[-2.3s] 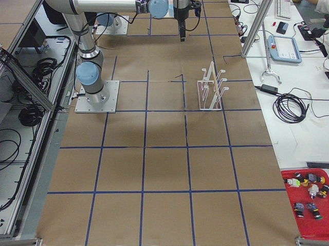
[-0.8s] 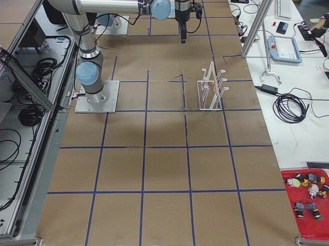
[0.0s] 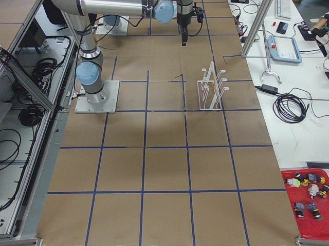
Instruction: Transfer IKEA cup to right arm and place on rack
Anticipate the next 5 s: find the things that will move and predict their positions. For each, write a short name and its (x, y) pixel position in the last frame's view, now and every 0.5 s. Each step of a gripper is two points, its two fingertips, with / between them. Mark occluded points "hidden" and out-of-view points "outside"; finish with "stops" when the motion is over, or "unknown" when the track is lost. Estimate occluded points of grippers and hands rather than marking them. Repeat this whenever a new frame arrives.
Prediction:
robot's left gripper: outside outside outside/(176, 3) (174, 5)/(174, 11) (173, 7)/(173, 13) (173, 9)/(173, 12) (174, 8)/(174, 8) outside outside outside outside
robot's right gripper: (183, 36)/(184, 46) (183, 36)/(184, 46) (183, 36)/(184, 46) (184, 38)/(184, 48) (186, 38)/(187, 48) (191, 37)/(191, 48) (201, 35)/(196, 46) (204, 31)/(197, 43) (199, 13)/(196, 28) (192, 10)/(188, 25) (192, 10)/(186, 24)

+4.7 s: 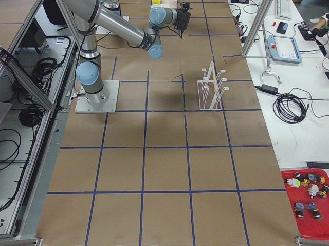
light blue cup: hidden hidden (199, 4) (196, 7) (193, 9) (189, 12) stops
robot's left gripper: outside outside (194, 2)/(194, 2) (186, 9)/(186, 9) stops
robot's right gripper: (192, 10)/(187, 24) (192, 11)/(186, 25) (192, 10)/(186, 24) (194, 12)/(187, 24) (197, 15)/(189, 26) (196, 15)/(188, 26) (195, 12)/(187, 23) stops

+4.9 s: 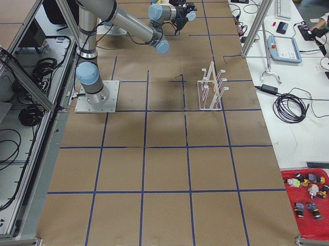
light blue cup: (190, 14) (190, 14) (190, 13) (195, 15) (206, 18) (212, 27) (221, 42) (228, 58) (226, 65) (223, 72) (222, 76)
robot's left gripper: (185, 10)/(184, 10) (185, 10)/(184, 10) (189, 8)/(181, 9) (193, 0)/(182, 1) outside/(189, 0) outside/(198, 2) outside/(196, 5) outside outside stops
robot's right gripper: (197, 10)/(190, 20) (196, 11)/(191, 19) (196, 11)/(191, 19) (201, 11)/(196, 20) (210, 13)/(208, 24) (218, 26)/(221, 34) (227, 43)/(231, 50) (233, 52)/(237, 59) (232, 57)/(236, 65) (228, 61)/(231, 69) (226, 60)/(230, 71)

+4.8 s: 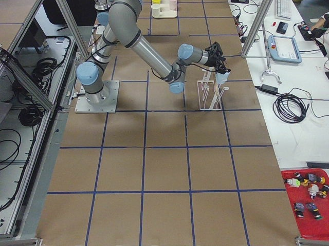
robot's left gripper: outside outside outside outside outside outside outside outside/(161, 4) (158, 6)/(157, 11) (154, 7)/(154, 12) (154, 8)/(154, 12)
robot's right gripper: (226, 61)/(230, 71) (227, 58)/(232, 68) (228, 43)/(233, 54) (220, 25)/(223, 39) (208, 11)/(207, 27) outside/(200, 16) outside/(196, 11) outside/(194, 12) stops

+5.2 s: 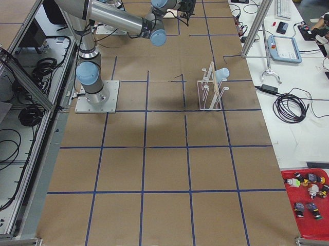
cream white cup: hidden hidden hidden hidden hidden (210, 0) (206, 3) (200, 8) (198, 11) stops
robot's left gripper: (154, 9)/(154, 11) (158, 8)/(158, 8) outside outside outside outside (198, 3)/(197, 3) (192, 9)/(192, 9) (191, 12)/(190, 12) stops
robot's right gripper: outside/(194, 14) (195, 5)/(190, 21) (193, 7)/(189, 22) (194, 7)/(189, 22) (196, 8)/(192, 23) (198, 11)/(193, 26) (198, 14)/(193, 29) (197, 14)/(191, 28) (195, 12)/(188, 26) (196, 11)/(189, 24) (199, 9)/(192, 22)

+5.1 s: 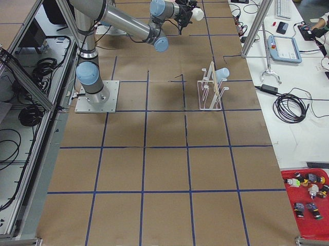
cream white cup: (197, 13) (198, 13) (198, 13) (198, 14) (198, 14) (198, 14) (207, 19) (216, 28) (226, 39) (234, 62) (240, 76)
robot's left gripper: (190, 12)/(190, 12) (191, 12)/(190, 12) (191, 12)/(190, 12) (191, 12)/(191, 12) (195, 11)/(189, 11) (196, 7)/(187, 7) (194, 0)/(188, 1) outside outside outside outside
robot's right gripper: (200, 9)/(193, 22) (203, 9)/(196, 22) (203, 9)/(196, 22) (202, 10)/(197, 20) (202, 10)/(197, 20) (203, 10)/(198, 20) (211, 14)/(207, 25) (223, 25)/(224, 36) (238, 45)/(242, 54) (245, 63)/(249, 71) (239, 73)/(243, 82)

